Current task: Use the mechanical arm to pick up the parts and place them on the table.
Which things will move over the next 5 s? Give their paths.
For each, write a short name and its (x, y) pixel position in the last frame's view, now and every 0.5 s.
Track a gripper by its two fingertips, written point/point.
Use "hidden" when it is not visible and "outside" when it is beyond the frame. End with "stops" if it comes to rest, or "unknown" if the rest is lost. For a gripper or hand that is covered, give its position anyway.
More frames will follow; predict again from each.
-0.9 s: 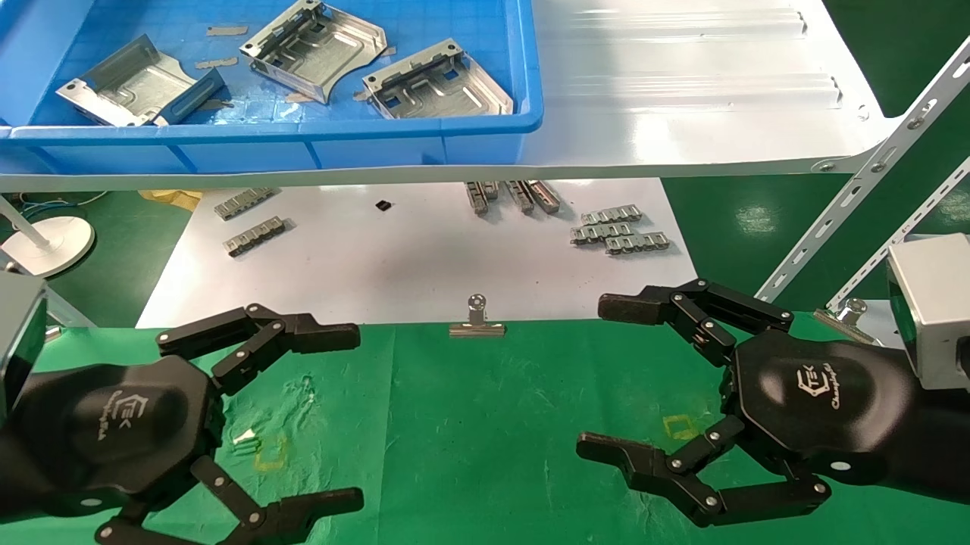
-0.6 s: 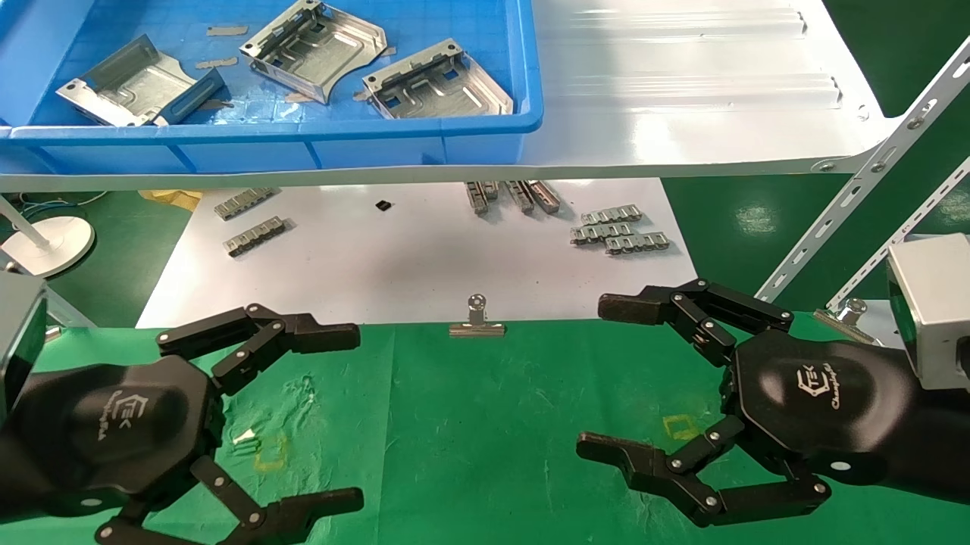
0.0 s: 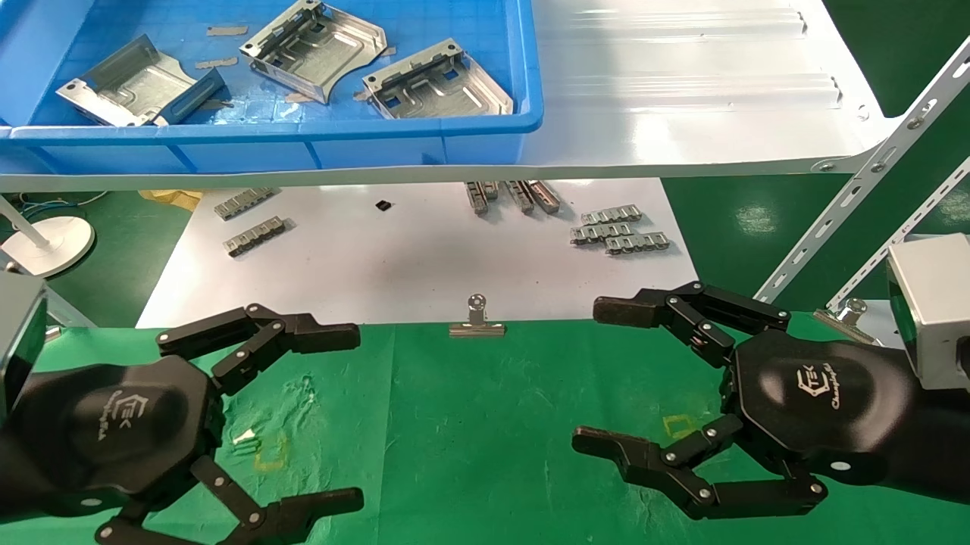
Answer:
stamped metal bracket: (314, 48) (314, 48) (314, 48) (314, 48) (314, 48) (314, 49) (315, 50) (318, 62) (321, 74) (324, 86) (283, 242)
robot's left gripper: (356, 482)/(355, 349) (356, 482)/(355, 349) (355, 468)/(352, 337) (356, 160)/(320, 79) outside (318, 22)/outside (314, 45)/(269, 14) (302, 32)/(278, 15) outside (347, 18)/(344, 9) (320, 153)/(320, 148)
robot's right gripper: (632, 424)/(639, 322) (622, 407)/(628, 331) (614, 382)/(617, 350) (613, 369)/(614, 361) (613, 367)/(614, 362) (613, 368)/(614, 362) (614, 379)/(616, 352) (620, 401)/(625, 335) (631, 422)/(638, 323) stops

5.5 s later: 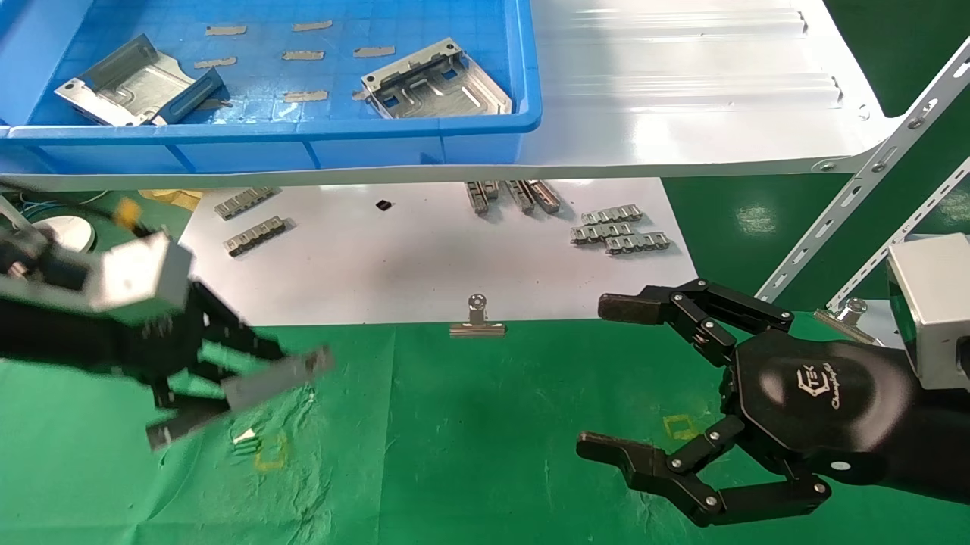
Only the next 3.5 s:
stamped metal bracket: (241, 398) (249, 419) (257, 440) (262, 453) stops
robot's left gripper: (303, 345)/(303, 341) (267, 411)/(268, 407) (269, 412)/(271, 404) (309, 399)/(311, 369) (321, 379)/(316, 324) (333, 393)/(328, 325) (364, 407)/(359, 330) (375, 421)/(370, 331)

